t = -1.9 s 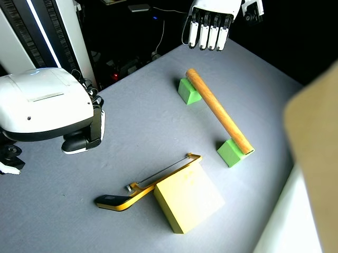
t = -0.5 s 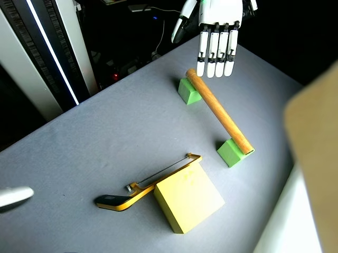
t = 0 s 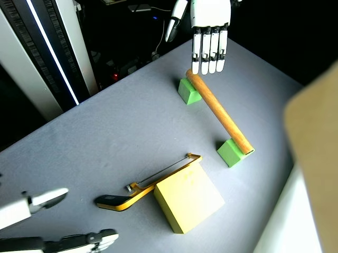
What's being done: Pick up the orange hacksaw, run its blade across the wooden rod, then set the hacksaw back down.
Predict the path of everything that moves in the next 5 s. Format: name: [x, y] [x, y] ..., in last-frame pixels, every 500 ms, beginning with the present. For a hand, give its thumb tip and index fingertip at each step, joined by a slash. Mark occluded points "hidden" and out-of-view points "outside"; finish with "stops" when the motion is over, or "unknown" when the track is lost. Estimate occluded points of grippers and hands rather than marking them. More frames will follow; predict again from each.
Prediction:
orange hacksaw with black handle: [145, 186] [145, 186] [145, 186] [144, 184] [136, 177] [130, 168] [145, 166] [189, 151] [210, 136] [212, 124] [214, 111]
left robot hand: [68, 191]/[117, 234] [108, 184]/[151, 225] [120, 178]/[159, 216] [129, 173]/[163, 206] [124, 174]/[148, 185] [118, 172]/[136, 170] [129, 172]/[149, 170] [171, 157]/[193, 155] [192, 142]/[213, 140] [195, 129]/[214, 129] [198, 117]/[215, 117]
right robot hand: [167, 41]/[195, 73] [172, 48]/[201, 78] [170, 53]/[199, 82] [169, 56]/[196, 85] stops

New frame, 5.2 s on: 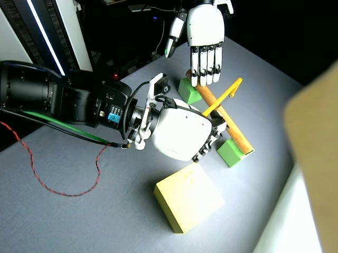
orange hacksaw with black handle: [215, 106] [221, 113] [217, 117] [211, 120] [205, 123] [188, 129] [167, 137] [144, 149] [122, 155] [130, 149] [133, 159]
left robot hand: [200, 112]/[215, 112] [203, 120]/[217, 121] [198, 123]/[212, 125] [191, 126]/[204, 128] [183, 128]/[197, 131] [170, 128]/[187, 132] [153, 132]/[170, 137] [132, 143]/[145, 149] [107, 154]/[117, 160] [110, 148]/[124, 157] [126, 123]/[147, 119]
right robot hand: [167, 57]/[194, 86] [166, 57]/[194, 86] [166, 57]/[193, 86] [164, 57]/[192, 86] [163, 57]/[190, 86] [163, 57]/[190, 86] [163, 56]/[189, 86] [165, 53]/[189, 86] [160, 46]/[180, 81] [154, 32]/[168, 67] [154, 31]/[164, 64]

